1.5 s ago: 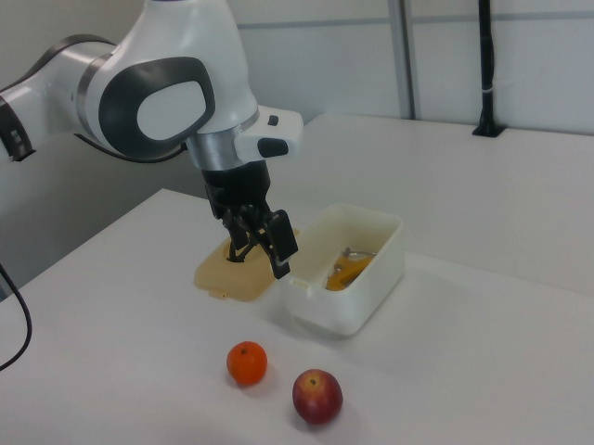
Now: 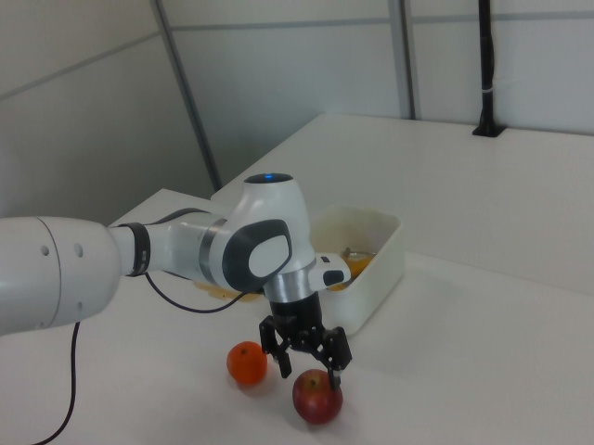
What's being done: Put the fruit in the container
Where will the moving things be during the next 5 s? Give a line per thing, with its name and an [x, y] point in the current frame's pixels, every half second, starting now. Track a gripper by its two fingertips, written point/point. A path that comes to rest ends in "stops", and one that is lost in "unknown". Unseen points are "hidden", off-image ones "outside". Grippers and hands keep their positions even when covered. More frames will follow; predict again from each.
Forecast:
red apple: [317, 397] [317, 397] [325, 335] [333, 273] [331, 256] [321, 271] [315, 275] stops
orange: [247, 363] [247, 363] [247, 363] [247, 363] [247, 363] [247, 363] [247, 363] [248, 356] [254, 342] [284, 326] [315, 311]
gripper: [335, 386]/[290, 377] [335, 409]/[291, 400] [337, 385]/[298, 378] [344, 285]/[306, 281] [351, 258]/[314, 247] [309, 285]/[274, 273] [272, 344]/[234, 337] [264, 366]/[226, 359] [268, 337]/[236, 332] [304, 249]/[274, 242] [321, 246]/[286, 233]

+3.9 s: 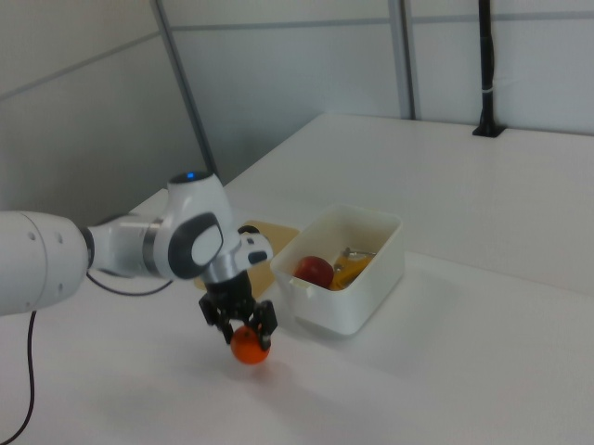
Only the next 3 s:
orange: [250, 344] [280, 328] [310, 313] [341, 298] stops
gripper: [265, 350]/[234, 345] [299, 255]/[268, 249] [321, 246]/[286, 234] [298, 271]/[265, 257] [255, 286]/[220, 270] stops

